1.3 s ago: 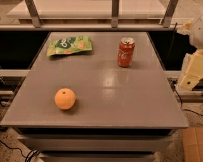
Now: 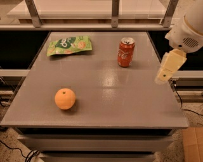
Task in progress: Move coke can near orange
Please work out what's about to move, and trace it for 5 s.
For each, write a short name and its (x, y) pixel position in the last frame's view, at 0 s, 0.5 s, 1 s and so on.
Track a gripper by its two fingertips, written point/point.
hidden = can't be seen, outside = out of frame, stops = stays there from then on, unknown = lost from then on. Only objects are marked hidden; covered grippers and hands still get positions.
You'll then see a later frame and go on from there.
red coke can: (126, 52) (126, 52) (126, 52) (126, 52) (126, 52) (126, 52) (126, 52) (126, 52) (123, 54) stops
robot gripper: (158, 82)/(166, 37) (149, 80)/(159, 42) (148, 80)/(159, 43) (140, 80)/(154, 45) (133, 77)/(148, 42) (128, 71)/(143, 38) (124, 68)/(138, 36) (120, 65)/(131, 37) (117, 59)/(123, 43) (118, 57)/(123, 42) (119, 59)/(121, 43)

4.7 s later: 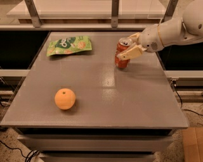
red coke can: (123, 53) (122, 55) (120, 57) (116, 60) (107, 67) (97, 74) (90, 84) (90, 85) (88, 87) (86, 88) (84, 90)
robot gripper: (119, 57)/(123, 42) (119, 60)/(119, 43) (118, 62)/(117, 44) (114, 66)/(112, 47) (106, 74)/(101, 54) (97, 82)/(90, 61) (91, 92)/(81, 70) (91, 93)/(80, 71) (89, 95)/(78, 74) (87, 97)/(76, 76) (85, 99)/(73, 78)

